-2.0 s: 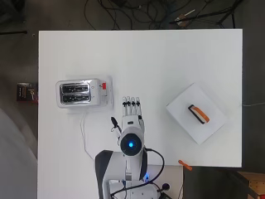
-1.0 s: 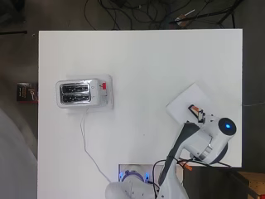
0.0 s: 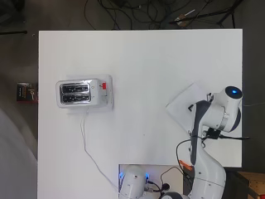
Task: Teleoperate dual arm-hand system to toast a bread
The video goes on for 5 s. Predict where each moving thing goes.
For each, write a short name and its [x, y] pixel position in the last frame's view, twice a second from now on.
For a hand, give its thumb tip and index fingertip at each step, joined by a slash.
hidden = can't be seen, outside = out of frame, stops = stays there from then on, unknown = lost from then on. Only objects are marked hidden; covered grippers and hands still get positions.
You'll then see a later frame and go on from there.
bread slice with orange crust: hidden hidden hidden [177, 92] [139, 88] [77, 80] [81, 79] [79, 82] [76, 87] stops
white five-fingered robot hand: [198, 117]/[205, 106] [196, 116]/[202, 109] [187, 108]/[192, 100] [178, 99]/[182, 91] [138, 91]/[139, 83] [77, 84]/[75, 75] [81, 82]/[78, 74] [80, 86]/[77, 77] [76, 90]/[73, 82] stops

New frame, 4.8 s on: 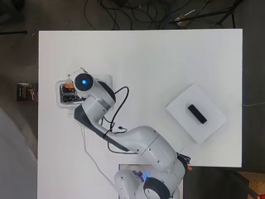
white five-fingered robot hand: [77, 91]/[73, 82] [78, 92]/[74, 82] [79, 92]/[76, 82] [81, 94]/[77, 83] [85, 95]/[80, 82] [91, 90]/[92, 75] [98, 86]/[104, 68] [103, 84]/[111, 64] [104, 85]/[109, 64] [103, 84]/[108, 67] [105, 81]/[110, 73]

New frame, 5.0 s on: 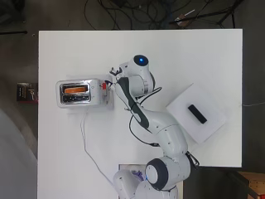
white five-fingered robot hand: [105, 81]/[110, 73] [101, 80]/[107, 72] [106, 83]/[110, 73] [106, 84]/[109, 72] [110, 81]/[114, 71] [112, 77]/[115, 67] [109, 75]/[112, 61] [107, 79]/[112, 65] [106, 83]/[111, 70] [104, 83]/[111, 70] [101, 69]/[111, 53]

